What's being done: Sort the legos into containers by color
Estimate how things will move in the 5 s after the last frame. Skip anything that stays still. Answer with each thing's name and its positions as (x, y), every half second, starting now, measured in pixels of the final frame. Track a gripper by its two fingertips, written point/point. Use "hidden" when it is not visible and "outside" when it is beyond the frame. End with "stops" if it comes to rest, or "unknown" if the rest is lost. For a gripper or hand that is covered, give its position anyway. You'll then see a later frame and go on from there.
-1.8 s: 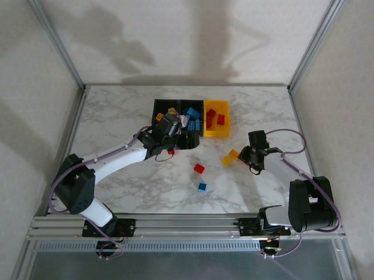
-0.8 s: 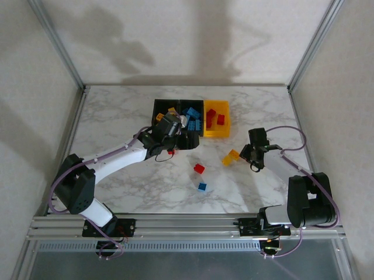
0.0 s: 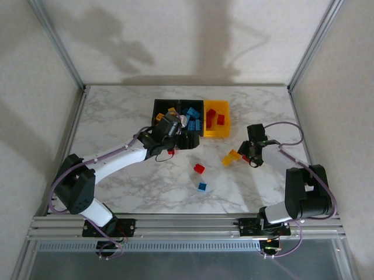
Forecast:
red lego brick: (247, 158) hidden hidden hidden (217, 127) (219, 127) (219, 127) (219, 127) (219, 127) (219, 127) hidden
robot's left gripper: (183, 140)/(197, 140) (183, 140)/(197, 140) (175, 140)/(189, 138) (167, 141)/(180, 138) (164, 142)/(178, 139) (159, 146)/(173, 142) (161, 151)/(175, 148) (169, 148)/(175, 147) (185, 133)/(191, 133) (209, 123)/(214, 123) (212, 122)/(218, 123)
robot's right gripper: (244, 151)/(255, 158) (244, 148)/(251, 152) (223, 116)/(231, 119) (211, 119)/(219, 121) (210, 119)/(221, 122) (207, 117)/(217, 120) (214, 147)/(224, 149) (215, 148)/(225, 150) (224, 147)/(235, 151) (231, 152)/(240, 157) (232, 154)/(242, 159)

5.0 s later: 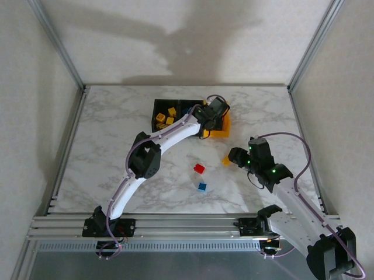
yellow lego brick: (227, 160) (227, 160) (227, 160) (227, 160) (225, 161) (221, 159) (198, 135) (174, 116) (169, 117) (169, 121) (169, 121)
robot's left gripper: (212, 122)/(218, 123) (209, 123)/(221, 124) (202, 120)/(214, 121) (182, 143)/(195, 145) (176, 142)/(189, 143) (174, 142)/(187, 142) (152, 142)/(164, 138) (140, 145)/(152, 140) (139, 147)/(151, 141) (141, 147)/(153, 142) (164, 148)/(176, 144)
robot's right gripper: (232, 154)/(242, 158) (232, 155)/(242, 161) (230, 157)/(242, 164) (220, 155)/(232, 162) (220, 154)/(231, 161) (221, 156)/(226, 159) (200, 130)/(205, 132) (173, 111)/(179, 112) (163, 108)/(170, 110) (162, 113)/(171, 115) (200, 133)/(214, 137)

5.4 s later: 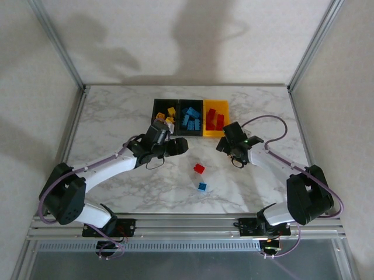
yellow lego brick: (234, 155) hidden hidden hidden hidden hidden (164, 118) (165, 115) stops
robot's left gripper: (174, 148)/(186, 145) (174, 148)/(186, 146) (174, 147)/(186, 145) (155, 142)/(167, 138) (141, 146)/(153, 140) (140, 146)/(152, 140) (140, 146)/(152, 140) (147, 149)/(159, 144) (157, 155)/(169, 153) (156, 159)/(168, 156) (155, 160)/(168, 157)
robot's right gripper: (223, 147)/(240, 156) (227, 152)/(241, 160) (229, 151)/(238, 156) (203, 129)/(213, 133) (169, 114)/(179, 115) (159, 109)/(169, 110) (160, 109)/(172, 110) (177, 119)/(191, 119) (193, 159)/(209, 162) (192, 167)/(206, 171) (196, 164)/(203, 166)

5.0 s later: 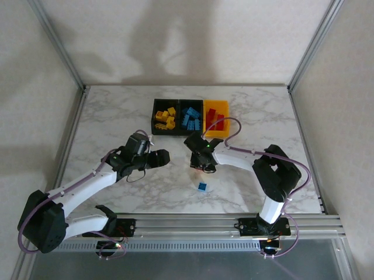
red lego brick: (199, 167) hidden (215, 120) hidden (214, 114) stops
blue lego brick: (202, 187) (202, 187) (202, 187) (202, 187) (202, 187) (202, 187) (202, 187) (202, 186) (198, 183) (192, 147) (191, 129)
robot's left gripper: (155, 160)/(168, 157) (161, 154)/(173, 151) (168, 145)/(180, 142) (171, 140)/(183, 136) (178, 146)/(190, 144) (186, 162)/(199, 163) (195, 178)/(209, 182) (201, 182)/(209, 185) (199, 179)/(204, 181) (190, 136)/(196, 137) (190, 103)/(196, 102)
robot's right gripper: (196, 164)/(203, 166) (204, 142)/(211, 144) (214, 113)/(221, 115) (212, 111)/(220, 114) (214, 111)/(225, 115) (225, 146)/(236, 150) (232, 163)/(244, 168) (233, 163)/(245, 168) (234, 162)/(246, 167) (231, 158)/(242, 163) (223, 155)/(233, 160)

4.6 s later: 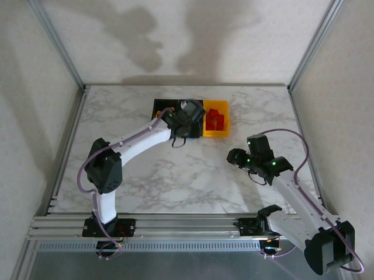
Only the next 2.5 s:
blue lego brick: (191, 136) (191, 127) (192, 121) stops
robot's left gripper: (189, 131)/(196, 131) (190, 104)/(196, 104) (185, 111)/(197, 111) (165, 101)/(184, 99) (101, 130)/(122, 121) (91, 146)/(109, 134)
robot's right gripper: (230, 157)/(241, 162) (222, 155)/(232, 160) (222, 156)/(233, 160) (217, 132)/(236, 136) (250, 123)/(272, 129) (259, 138)/(279, 145)

